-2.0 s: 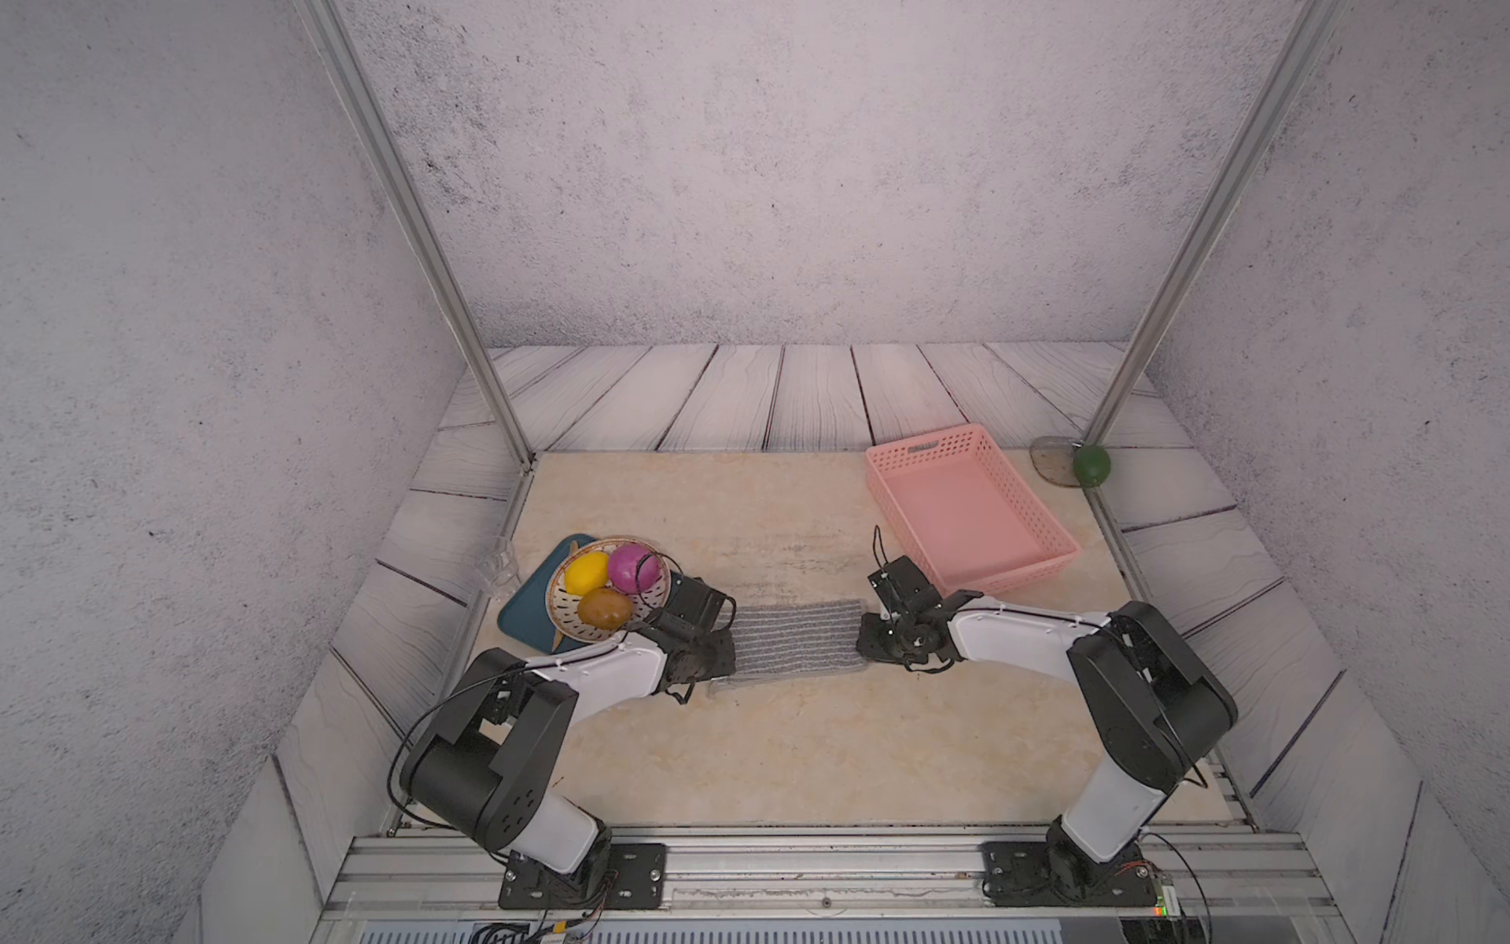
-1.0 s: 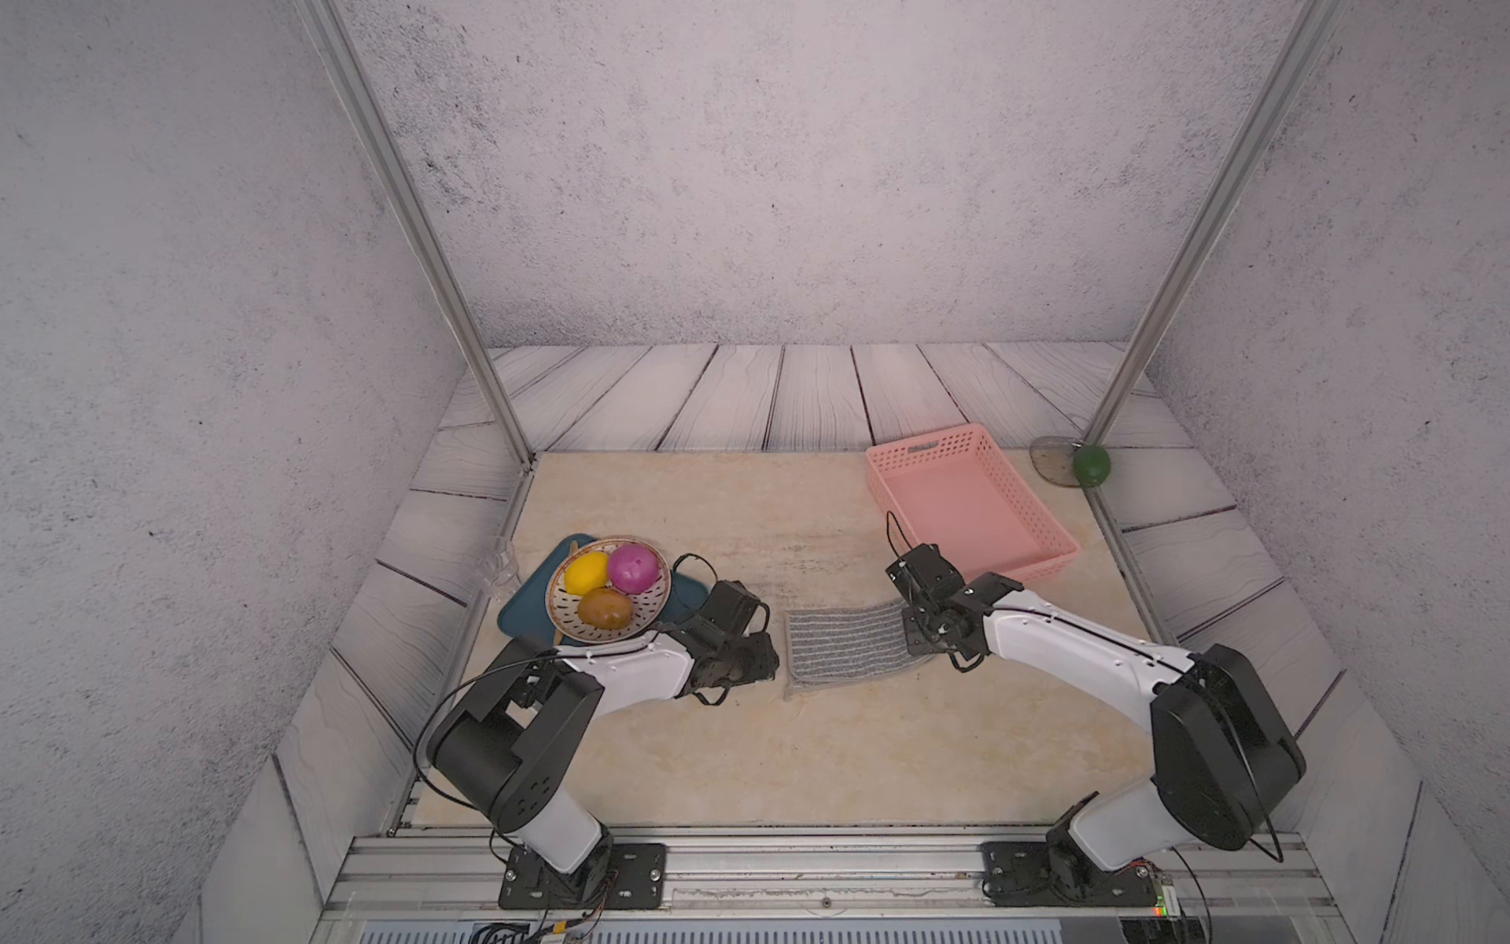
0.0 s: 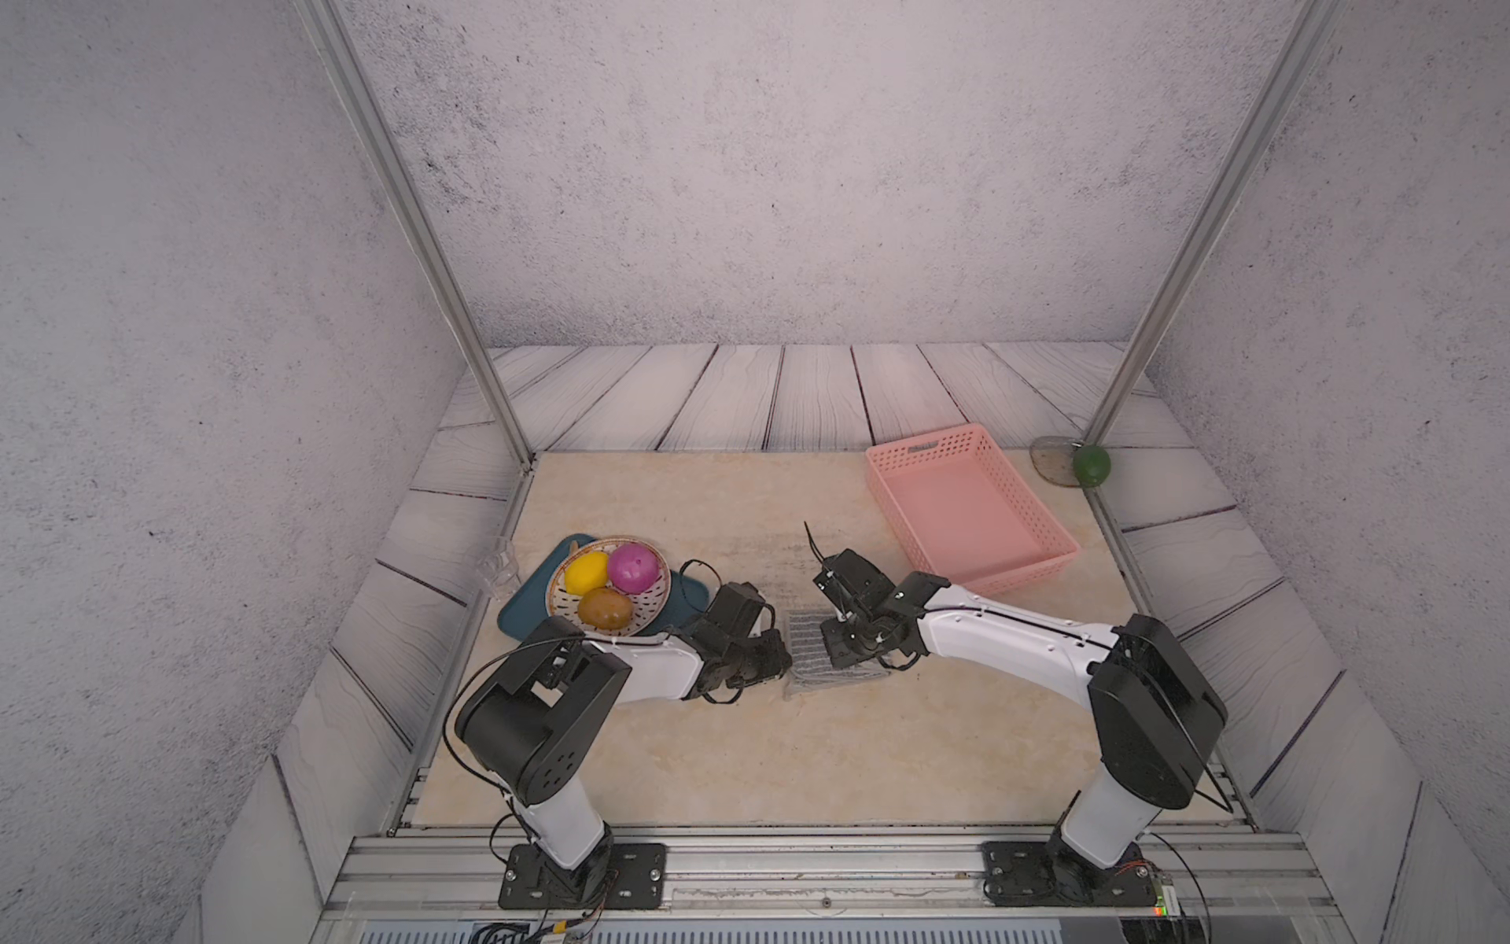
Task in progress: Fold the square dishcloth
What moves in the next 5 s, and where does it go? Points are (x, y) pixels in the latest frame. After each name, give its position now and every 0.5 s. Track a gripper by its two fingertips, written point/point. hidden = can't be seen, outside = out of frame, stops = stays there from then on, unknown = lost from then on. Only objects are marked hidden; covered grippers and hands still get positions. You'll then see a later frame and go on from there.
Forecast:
robot's right gripper: (842, 644)/(843, 644) (815, 650)/(815, 650) (807, 653)/(808, 653) (797, 650)/(798, 650) (797, 656)/(799, 656) (791, 652)/(801, 650) (819, 652)/(828, 648) (822, 665)/(834, 659) (821, 677)/(835, 670) (817, 679)/(832, 671) (827, 671)/(829, 670)

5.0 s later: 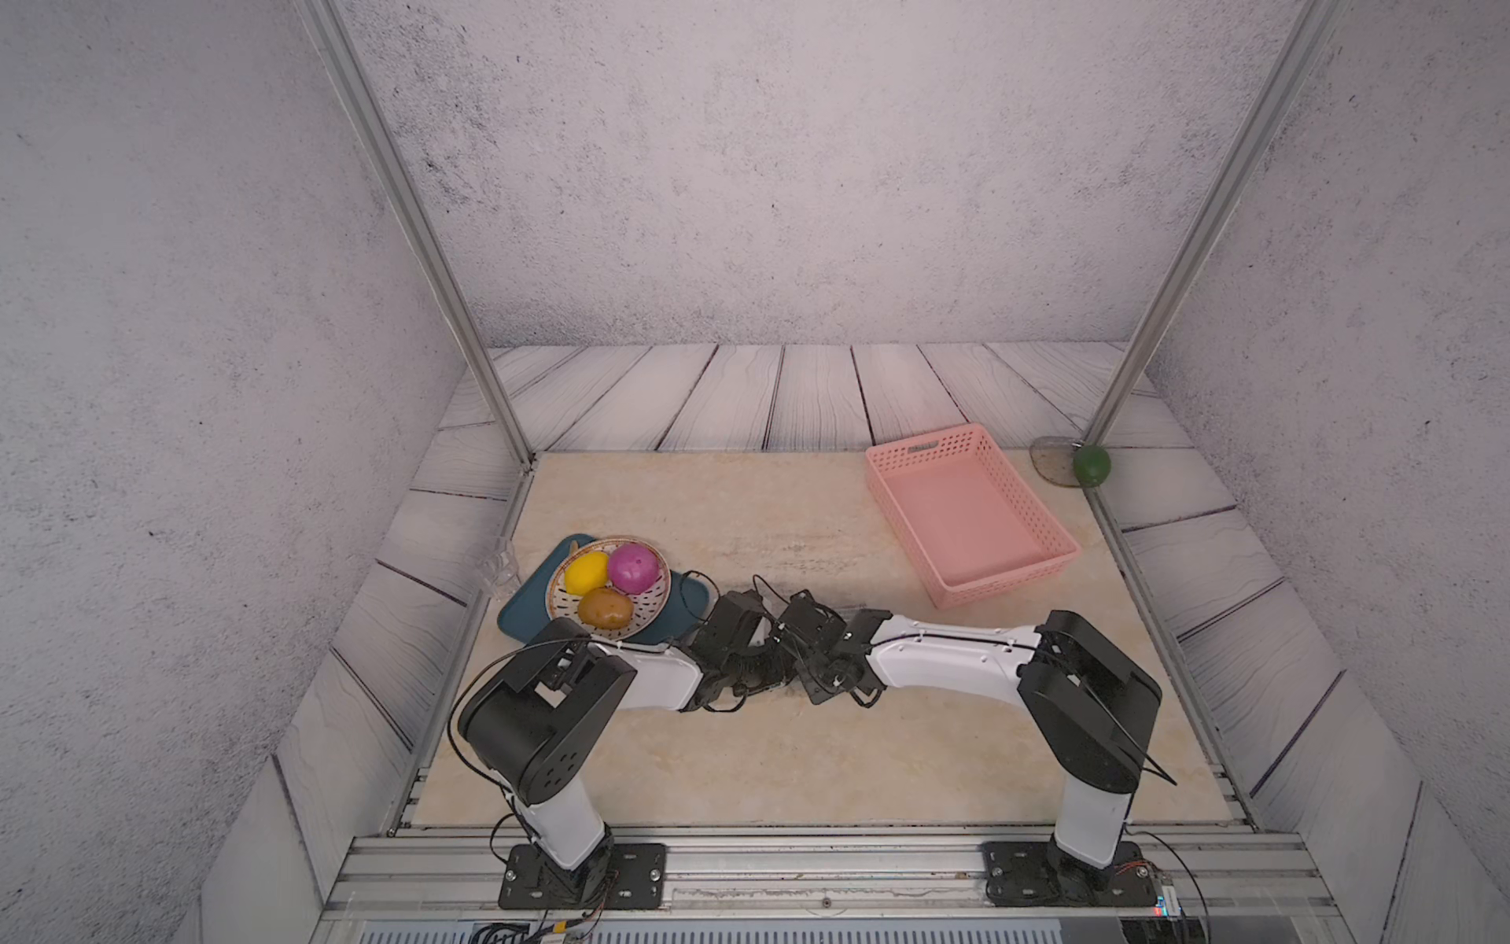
robot's left gripper: (795, 670)/(801, 668) (795, 670)/(801, 669) (796, 671)/(800, 669) (790, 672)/(801, 668) (765, 655)/(783, 651) (795, 621)/(811, 622) (814, 622)/(828, 624) (798, 623)/(811, 624) (787, 600)/(806, 600) (785, 614)/(801, 614) (780, 638)/(795, 638)
robot's right gripper: (827, 671)/(829, 670) (823, 669)/(824, 669) (802, 660)/(803, 660) (804, 668)/(804, 668) (798, 651)/(803, 649) (839, 640)/(845, 639) (847, 660)/(852, 659) (840, 671)/(843, 671) (826, 641)/(830, 641) (830, 592)/(835, 592) (831, 601)/(835, 601)

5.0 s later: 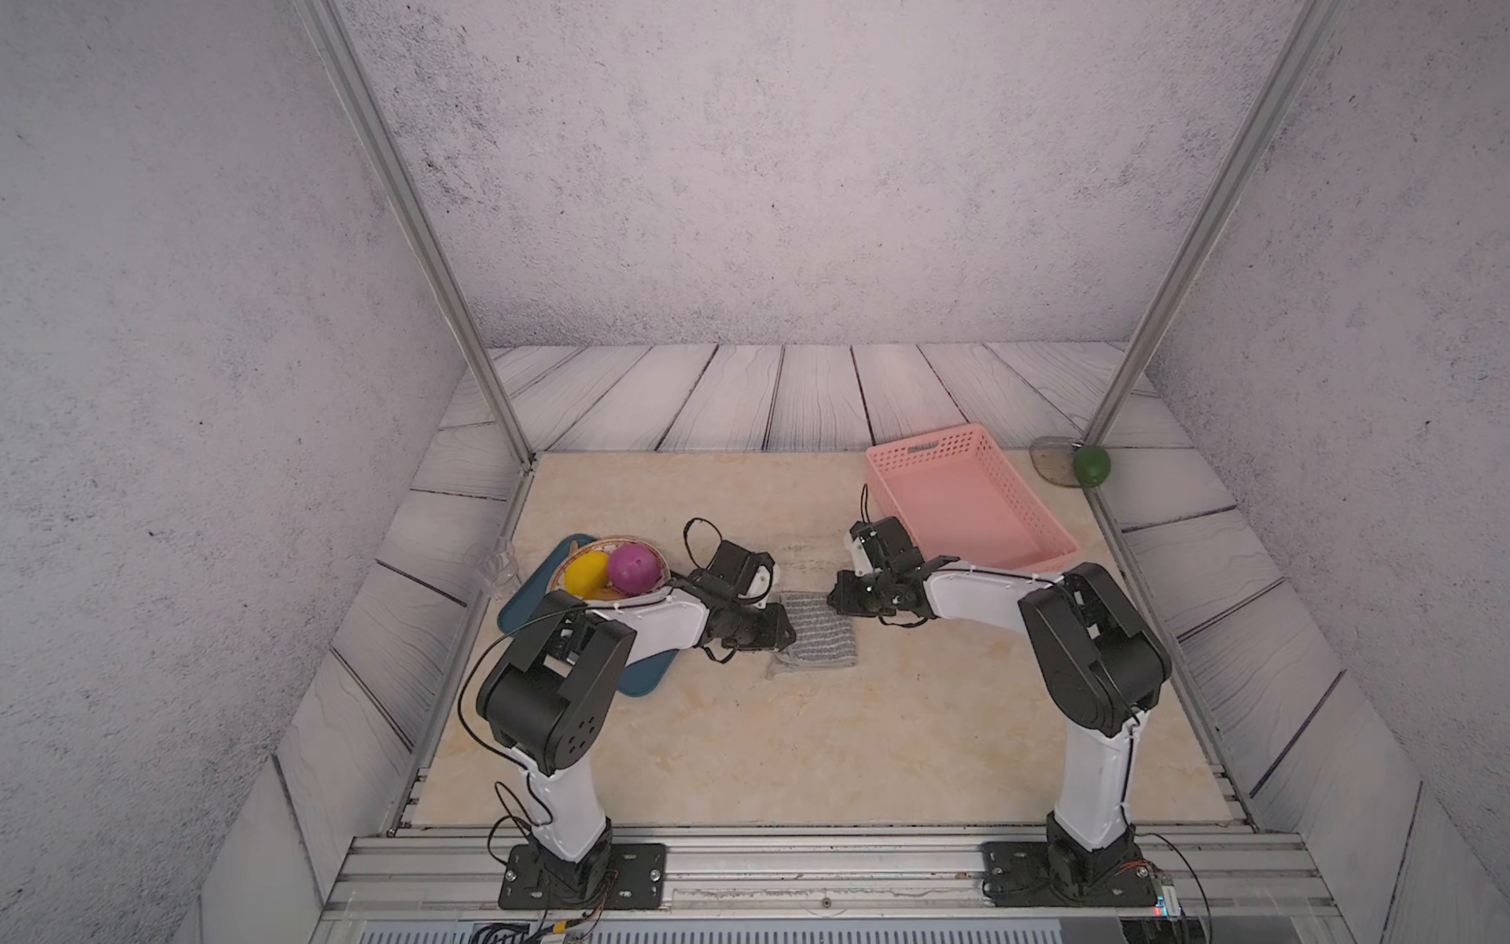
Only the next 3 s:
robot's left gripper: (780, 638)/(795, 638) (762, 607)/(801, 607) (650, 592)/(711, 583) (559, 606)/(621, 581) (538, 593)/(600, 573) (559, 583)/(619, 574) (584, 582)/(641, 581)
robot's right gripper: (831, 601)/(835, 601) (836, 573)/(856, 574) (906, 563)/(965, 569) (989, 580)/(1056, 593) (1027, 592)/(1093, 611) (1041, 583)/(1101, 607) (1005, 577)/(1062, 588)

